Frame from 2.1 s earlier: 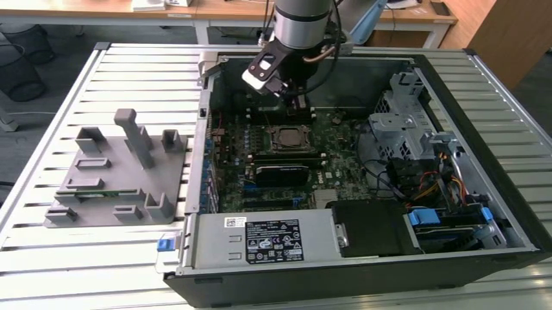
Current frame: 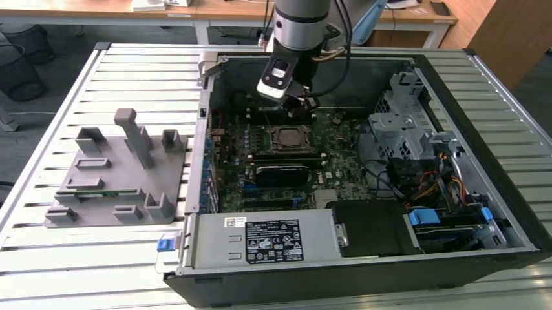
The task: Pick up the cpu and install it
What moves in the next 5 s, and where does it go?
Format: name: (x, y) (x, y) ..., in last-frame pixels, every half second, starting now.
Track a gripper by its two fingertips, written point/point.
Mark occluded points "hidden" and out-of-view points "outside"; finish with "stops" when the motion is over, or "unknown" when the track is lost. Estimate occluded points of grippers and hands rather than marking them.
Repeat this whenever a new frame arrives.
gripper: (288, 124)/(287, 124) (287, 125)/(287, 125) (287, 125)/(287, 125) (287, 125)/(287, 125) (287, 126)/(287, 125) (286, 126)/(286, 126) (281, 126)/(281, 126) (277, 126)/(276, 126) stops

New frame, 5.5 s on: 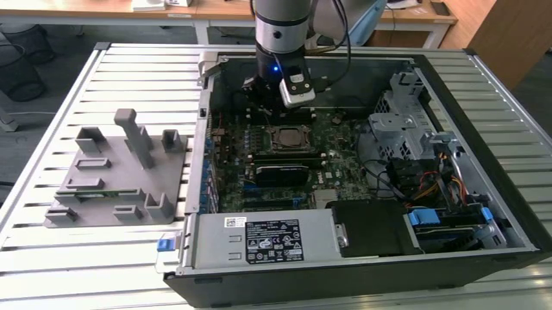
gripper: (276, 126)/(275, 126) (275, 126)/(275, 126) (275, 126)/(275, 126) (275, 124)/(275, 124) (275, 122)/(275, 122) (275, 122)/(275, 122) (267, 122)/(267, 122) (260, 121)/(259, 121) (257, 119)/(257, 119) (256, 114)/(256, 114) (257, 112)/(256, 112)

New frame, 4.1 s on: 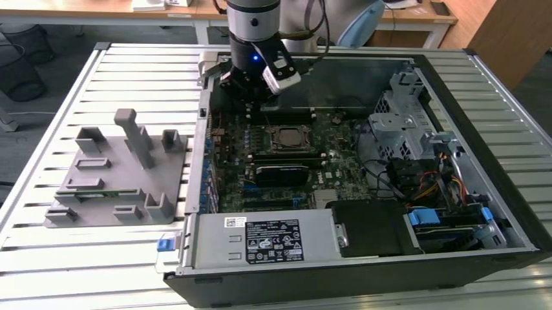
metal CPU socket lever: (266, 118) (270, 118) (275, 119) (279, 119) (284, 120) stops
gripper: (257, 118)/(256, 118) (256, 114)/(256, 114) (258, 112)/(257, 112) (268, 112)/(267, 112) (278, 111)/(278, 111) (282, 108)/(281, 108) (282, 110)/(281, 110) (283, 113)/(283, 113) (285, 114)/(285, 114) stops

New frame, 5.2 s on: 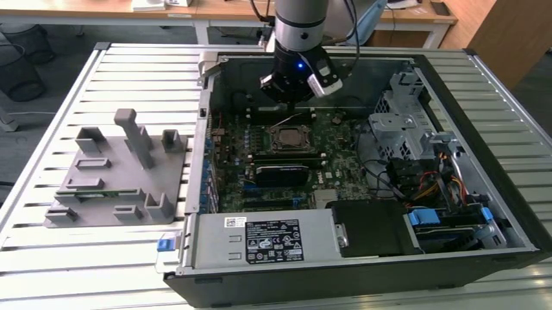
gripper: (289, 115)/(289, 115) (290, 116)/(290, 116) (291, 117)/(291, 117) (292, 117)/(292, 117) (293, 118)/(293, 118) (295, 120)/(294, 120) (295, 122)/(295, 122) (295, 124)/(295, 124) stops

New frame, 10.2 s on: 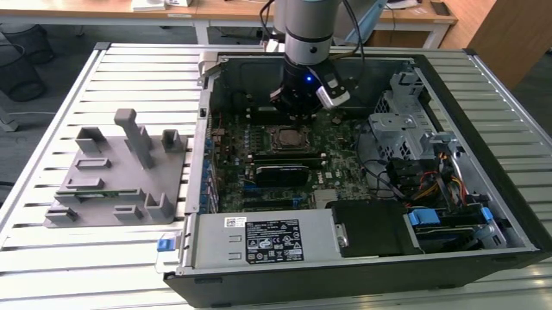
gripper: (296, 129)/(296, 129) (297, 130)/(296, 130) (297, 131)/(297, 131) (298, 124)/(298, 124) (299, 120)/(298, 120) (299, 125)/(299, 125) (301, 131)/(300, 131) (301, 135)/(301, 135) (301, 138)/(301, 138) (301, 140)/(301, 140) (302, 143)/(301, 143)

